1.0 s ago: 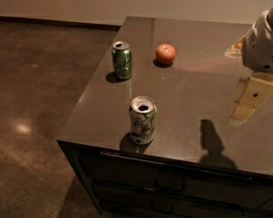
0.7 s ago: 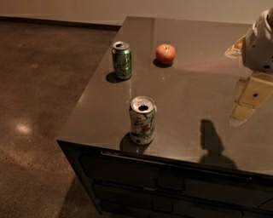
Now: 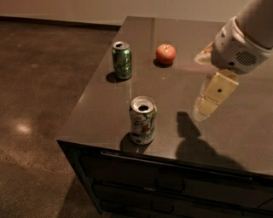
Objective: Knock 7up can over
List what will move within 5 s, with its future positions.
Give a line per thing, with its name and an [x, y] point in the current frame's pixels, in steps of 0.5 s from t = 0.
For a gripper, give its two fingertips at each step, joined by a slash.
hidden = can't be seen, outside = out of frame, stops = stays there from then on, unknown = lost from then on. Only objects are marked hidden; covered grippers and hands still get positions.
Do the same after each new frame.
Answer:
white 7up can: [143, 120] [143, 120] [143, 120] [143, 120] [143, 120] [144, 116] [157, 100] [172, 85] [181, 78] [178, 83] [177, 90]
robot gripper: [197, 118]/[196, 60] [169, 123]/[168, 67] [149, 133]/[144, 75] [142, 138]/[137, 83] [137, 134]/[134, 95] [136, 125]/[133, 99] [148, 107]/[145, 83] [162, 89]/[159, 69] [171, 82]/[168, 63] [167, 88]/[165, 69] [165, 97]/[163, 78]

